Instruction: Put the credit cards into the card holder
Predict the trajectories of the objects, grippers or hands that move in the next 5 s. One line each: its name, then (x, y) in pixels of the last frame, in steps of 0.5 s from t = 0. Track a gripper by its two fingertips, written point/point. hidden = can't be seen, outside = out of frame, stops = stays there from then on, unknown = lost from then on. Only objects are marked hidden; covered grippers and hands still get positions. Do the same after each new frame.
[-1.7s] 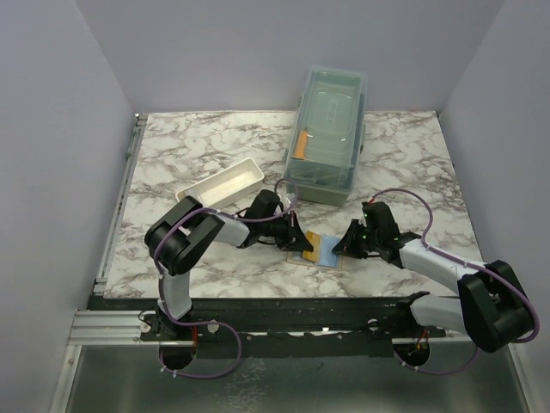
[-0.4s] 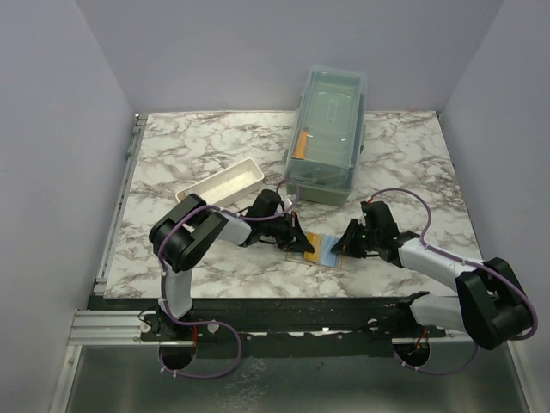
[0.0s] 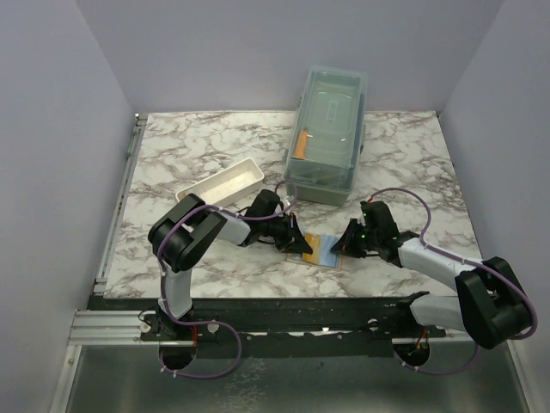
robot's left gripper: (312, 252)/(312, 252) (312, 253)/(312, 253) (315, 248)/(315, 248) (313, 248)/(313, 248) (317, 250)/(317, 250) (318, 250)/(319, 250) (308, 246)/(319, 245) (313, 248)/(326, 249) (309, 247)/(323, 248) (310, 249)/(324, 250) (312, 248)/(316, 248)

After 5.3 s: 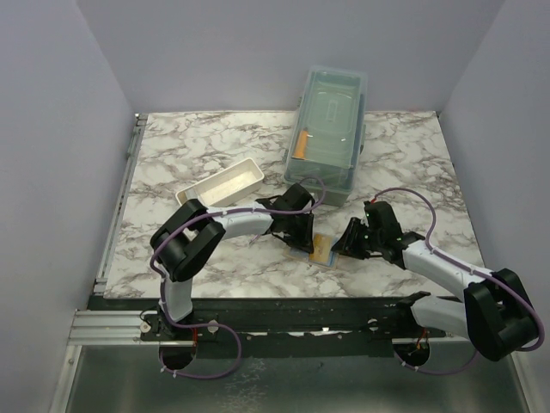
gold credit card: (321, 249) (321, 249) (321, 249) (319, 247) hidden (304, 245) stops
robot's left gripper: (311, 251)/(313, 251) (311, 251)/(312, 251) (312, 250)/(312, 250) (307, 249)/(311, 249) (279, 215)/(289, 213) (252, 206)/(265, 202) (202, 194)/(218, 183) (189, 204)/(203, 199) (189, 203)/(199, 201) (185, 202)/(199, 199) (188, 194)/(199, 193)
robot's right gripper: (333, 248)/(339, 251) (327, 247)/(335, 252) (327, 249)/(333, 252) (320, 246)/(326, 248) (309, 239)/(315, 241) (292, 239)/(302, 241) (296, 237)/(307, 238) (302, 242)/(313, 243) stops

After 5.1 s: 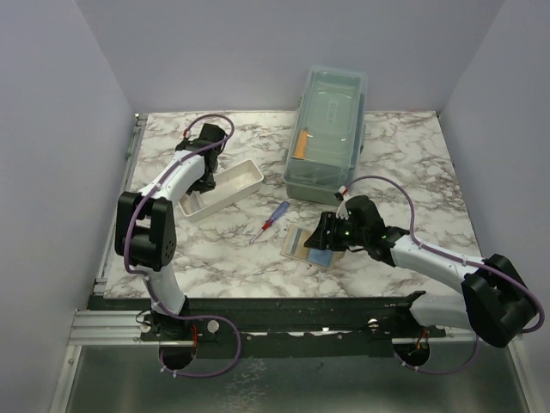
robot's left gripper: (189, 193)/(200, 192) (190, 199)/(195, 199) (193, 196)/(193, 196) (194, 184)/(194, 184) (194, 183)/(199, 182) (186, 198)/(197, 198) (188, 201)/(193, 201) (192, 198)/(195, 198) stops

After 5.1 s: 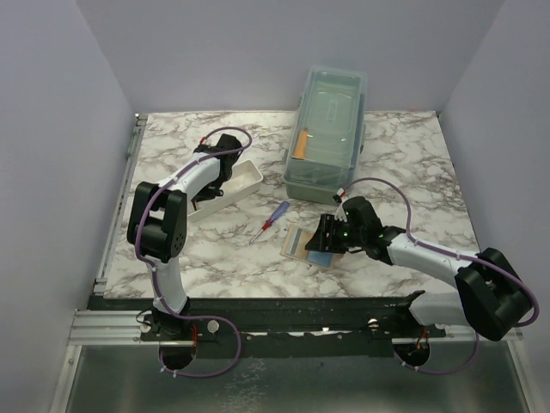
grey credit card with black stripe: (193, 200) (193, 200) (193, 200) (193, 200) (193, 200) (193, 200) (194, 200) (195, 198) (209, 183) (232, 155) (263, 135)
robot's left gripper: (193, 200)/(196, 200) (195, 201)/(195, 201) (195, 200)/(195, 200) (186, 199)/(194, 200) (189, 199)/(191, 199) (192, 196)/(192, 196) (195, 190)/(195, 190) (196, 184)/(196, 184) (204, 170)/(204, 170) (227, 145)/(227, 145) (257, 122)/(257, 122)
robot's right gripper: (306, 247)/(316, 248) (306, 247)/(317, 248) (306, 247)/(317, 248) (306, 247)/(317, 248) (306, 247)/(317, 248) (306, 248)/(317, 249) (306, 248)/(317, 249) (306, 248)/(317, 249) (306, 248)/(317, 249) (301, 228)/(313, 229) (290, 178)/(299, 177)

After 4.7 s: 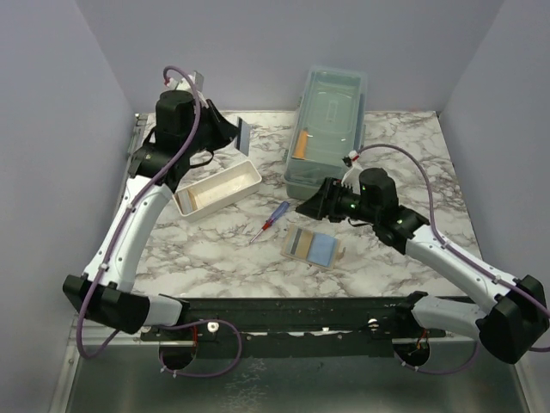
grey credit card with black stripe: (243, 136) (277, 135) (285, 150) (294, 163) (296, 171) (292, 188) (302, 241) (302, 244) (303, 247) (303, 250) (303, 244)
robot's left gripper: (237, 130)/(238, 130) (266, 128)/(266, 128) (274, 141)/(274, 141) (284, 156)/(284, 156) (289, 173)/(290, 173) (287, 191)/(287, 191) (299, 242)/(299, 242) (301, 247)/(301, 247) (301, 249)/(301, 249) (301, 250)/(301, 250) (301, 245)/(301, 245)
robot's right gripper: (297, 209)/(308, 211) (291, 169)/(297, 167) (293, 160)/(295, 158) (293, 162)/(293, 162) (295, 169)/(295, 169) (307, 198)/(314, 198) (324, 253)/(326, 253) (326, 250)/(327, 251) (326, 250)/(327, 250) (327, 251)/(328, 251) (325, 246)/(330, 248)

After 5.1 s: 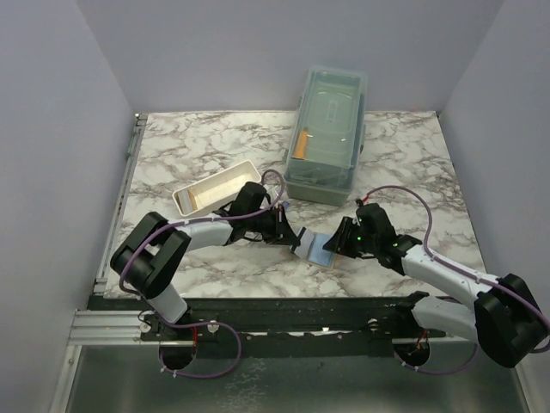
grey credit card with black stripe: (302, 243) (293, 237) (290, 234) (307, 238) hidden hidden (289, 239) (289, 239) (289, 239) hidden hidden
robot's left gripper: (300, 243)/(300, 243) (290, 238)/(290, 238) (287, 235)/(287, 235) (307, 243)/(307, 243) (306, 245)/(306, 245) (282, 238)/(282, 238) (281, 239)/(281, 239) (281, 239)/(281, 239) (281, 240)/(281, 240) (272, 234)/(272, 234) (282, 227)/(282, 227)
robot's right gripper: (324, 247)/(329, 249) (323, 252)/(332, 255) (321, 250)/(330, 253) (330, 252)/(335, 254) (327, 251)/(333, 253) (323, 250)/(329, 252) (322, 243)/(329, 246) (321, 245)/(328, 249) (316, 245)/(322, 248) (296, 236)/(301, 239) (295, 233)/(305, 237)

